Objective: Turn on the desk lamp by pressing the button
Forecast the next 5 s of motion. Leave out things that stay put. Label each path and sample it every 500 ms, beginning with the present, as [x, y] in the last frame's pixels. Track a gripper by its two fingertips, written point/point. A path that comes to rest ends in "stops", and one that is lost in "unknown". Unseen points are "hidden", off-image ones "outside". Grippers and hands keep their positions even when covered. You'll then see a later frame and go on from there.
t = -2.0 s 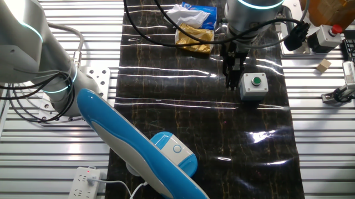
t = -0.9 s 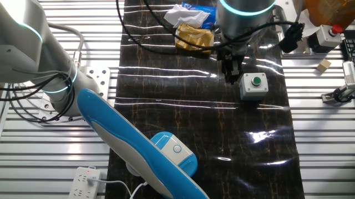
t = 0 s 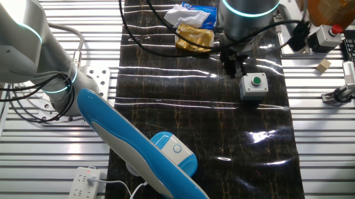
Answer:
gripper: [228, 69]/[228, 69] [227, 70]/[227, 70] [227, 70]/[227, 70] [228, 70]/[228, 70] [227, 70]/[227, 70] [227, 69]/[227, 69] [226, 73]/[226, 73] [225, 74]/[225, 74] [224, 74]/[224, 74] [222, 77]/[227, 71] [215, 87]/[231, 69]

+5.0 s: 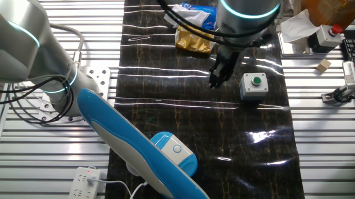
gripper: [217, 84]/[230, 70] [207, 96]/[229, 72] [202, 111]/[223, 85] [193, 123]/[216, 99] [184, 131]/[208, 108] [184, 137]/[207, 116] [184, 139]/[207, 118] [180, 135]/[205, 113] stops

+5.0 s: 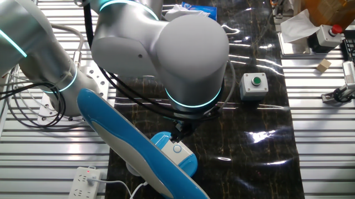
gripper: [182, 136]/[207, 114] [181, 136]/[206, 114] [185, 133]/[204, 118] [187, 133]/[202, 120] [189, 133]/[207, 116] [187, 140]/[210, 120] [186, 144]/[208, 125] [183, 144]/[205, 125] [182, 145]/[204, 126] [180, 145]/[201, 127] [177, 146]/[199, 127]

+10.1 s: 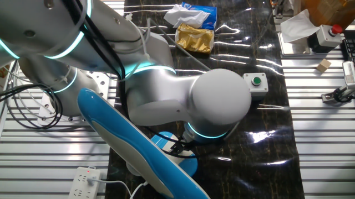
gripper: [180, 147]/[204, 130] [180, 147]/[204, 130] [179, 145]/[204, 129] [178, 142]/[203, 126] [179, 144]/[204, 127] [179, 145]/[204, 128] [180, 148]/[205, 131] [182, 148]/[207, 132] [190, 146]/[217, 130] [208, 136]/[233, 122] [215, 120]/[237, 111]

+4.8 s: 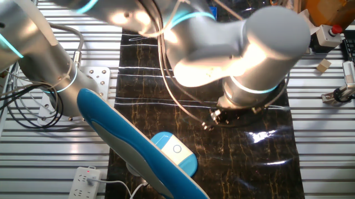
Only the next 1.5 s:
gripper: [211, 127]/[234, 116] [219, 114]/[232, 109] [226, 111]/[227, 111] [227, 110]/[227, 110]

